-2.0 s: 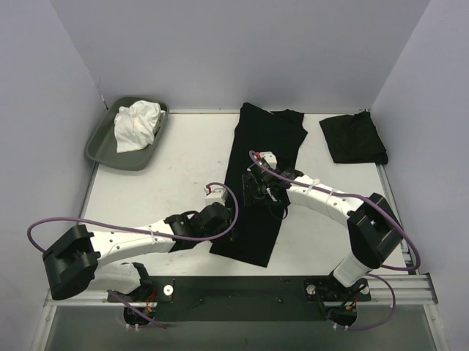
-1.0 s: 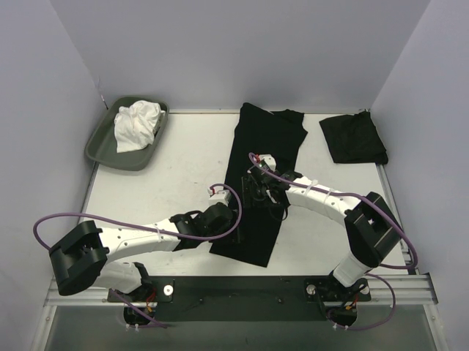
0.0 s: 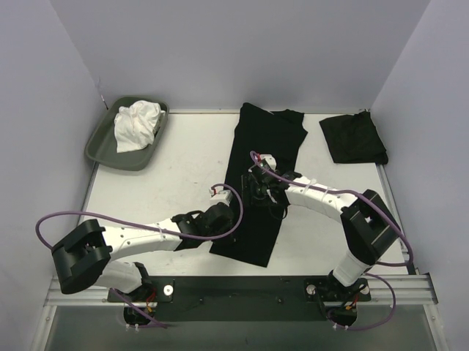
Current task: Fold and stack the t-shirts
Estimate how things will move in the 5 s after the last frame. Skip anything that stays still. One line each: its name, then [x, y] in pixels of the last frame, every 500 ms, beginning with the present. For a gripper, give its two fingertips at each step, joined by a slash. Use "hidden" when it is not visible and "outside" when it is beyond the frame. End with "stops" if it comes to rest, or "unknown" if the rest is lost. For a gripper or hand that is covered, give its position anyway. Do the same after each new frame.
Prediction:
left gripper: [237, 241]/[239, 219] [235, 236]/[236, 217] [234, 233]/[233, 215] [232, 233]/[232, 216] [232, 234]/[232, 217] [244, 240]/[244, 222] [270, 253]/[269, 231] [270, 246]/[266, 223] [239, 242]/[235, 217] [226, 241]/[222, 214] [225, 237]/[215, 210]
right gripper: [244, 205]/[243, 177] [240, 204]/[240, 177] [238, 203]/[238, 176] [244, 202]/[244, 177] [250, 201]/[249, 178] [256, 206]/[253, 182] [257, 204]/[253, 181] [256, 198]/[253, 173] [239, 214]/[240, 186] [238, 234]/[241, 203] [249, 251]/[258, 222]

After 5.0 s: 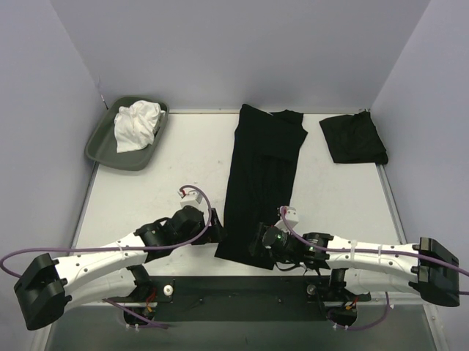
right gripper: [251, 252]/[260, 224] [253, 255]/[264, 229] [254, 255]/[263, 229] [254, 255]/[264, 230] [254, 255]/[265, 230] [250, 256]/[262, 229] [245, 255]/[255, 228] [241, 256]/[250, 227] [241, 254]/[250, 225] [243, 252]/[250, 222] [245, 250]/[252, 221]

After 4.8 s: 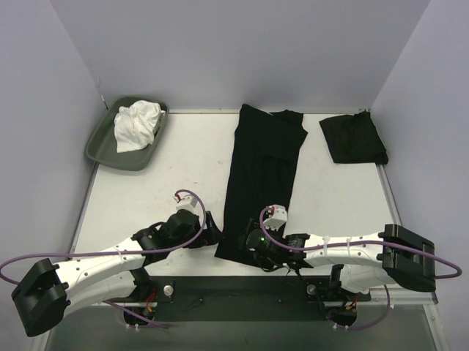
black t-shirt: [262, 184] [262, 184] [262, 184] [262, 186] [265, 188] [265, 188] [265, 188] [265, 190] [266, 193] stops
left gripper: [223, 237]/[210, 213] [223, 237]/[210, 212] [223, 237]/[210, 212] [224, 237]/[210, 212] [233, 224]/[217, 200] [257, 226]/[243, 200] [258, 245]/[244, 218] [259, 259]/[245, 233] [269, 266]/[256, 239] [273, 262]/[261, 236] [263, 234]/[256, 211]
right gripper: [243, 250]/[251, 220] [247, 251]/[254, 223] [253, 247]/[261, 221] [269, 256]/[278, 231] [251, 250]/[258, 220] [273, 232]/[286, 206] [276, 236]/[288, 208] [277, 239]/[287, 210] [280, 240]/[292, 212] [281, 236]/[292, 208] [273, 221]/[283, 193]

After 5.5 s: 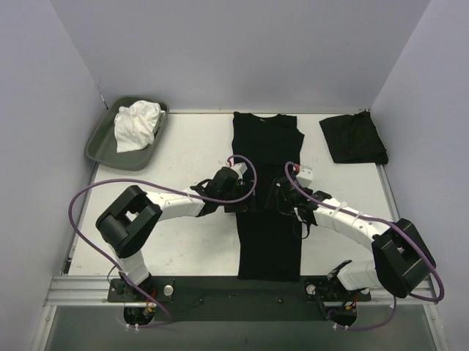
black t-shirt: [267, 195] [267, 189] [265, 186] [262, 184] stops
left gripper: [254, 209]/[251, 189] [250, 201]/[248, 181] [252, 194]/[242, 172] [255, 187]/[237, 162] [245, 226]/[225, 199] [237, 252]/[219, 225] [236, 253]/[223, 232] [236, 253]/[228, 239] [235, 252]/[233, 245] [228, 255]/[227, 250] [226, 256]/[226, 251]
right gripper: [267, 207]/[275, 180] [264, 200]/[272, 174] [262, 200]/[271, 172] [262, 202]/[272, 172] [275, 238]/[284, 209] [281, 263]/[290, 234] [282, 265]/[291, 235] [282, 265]/[292, 236] [283, 266]/[292, 237] [278, 264]/[287, 236] [274, 265]/[283, 240]

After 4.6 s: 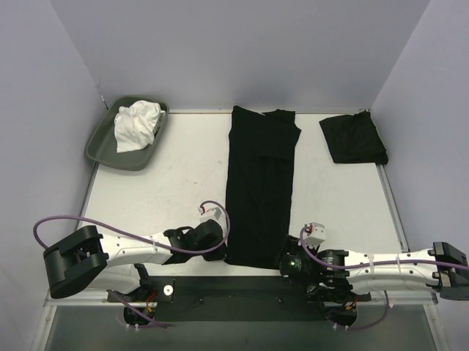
black t-shirt: [260, 187] [260, 187] [259, 191] [257, 189] [258, 176] [259, 170] [259, 168] stops
left gripper: [226, 256]/[226, 251] [226, 256]/[226, 251] [227, 265]/[226, 260] [226, 260]/[225, 256] [228, 231]/[227, 227] [232, 205]/[231, 201] [235, 188]/[234, 183] [238, 175]/[237, 167] [245, 172]/[237, 157] [252, 181]/[236, 158] [236, 215]/[223, 190]
right gripper: [277, 263]/[287, 236] [274, 265]/[283, 243] [276, 272]/[281, 261] [278, 265]/[281, 259] [285, 235]/[288, 230] [284, 209]/[287, 204] [282, 191]/[284, 185] [278, 182]/[279, 170] [273, 178]/[279, 158] [271, 184]/[282, 156] [283, 210]/[294, 183]

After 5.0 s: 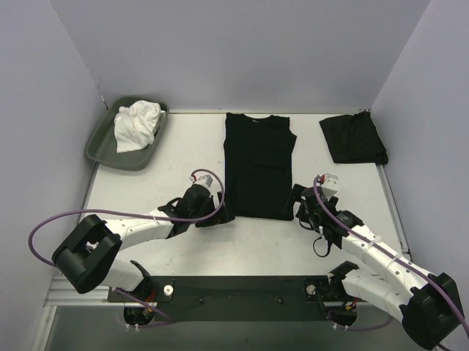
black t-shirt: [259, 166] [259, 166] [259, 166] [259, 166] [259, 167] [254, 175] [246, 189] [239, 191] [232, 189] [232, 179] [232, 174]
left gripper: [234, 218]/[221, 193] [243, 210]/[229, 188] [238, 210]/[231, 199] [233, 211]/[231, 206] [232, 212]/[231, 207] [230, 224]/[229, 219] [225, 244]/[224, 239] [221, 238]/[219, 233] [215, 227]/[213, 223] [208, 199]/[206, 194] [209, 174]/[208, 169]
right gripper: [284, 212]/[295, 185] [286, 215]/[298, 189] [286, 220]/[298, 193] [283, 219]/[295, 194] [284, 218]/[291, 203] [285, 227]/[288, 219] [282, 241]/[285, 235] [272, 235]/[274, 230] [263, 224]/[265, 219] [262, 189]/[263, 183] [259, 162]/[260, 157]

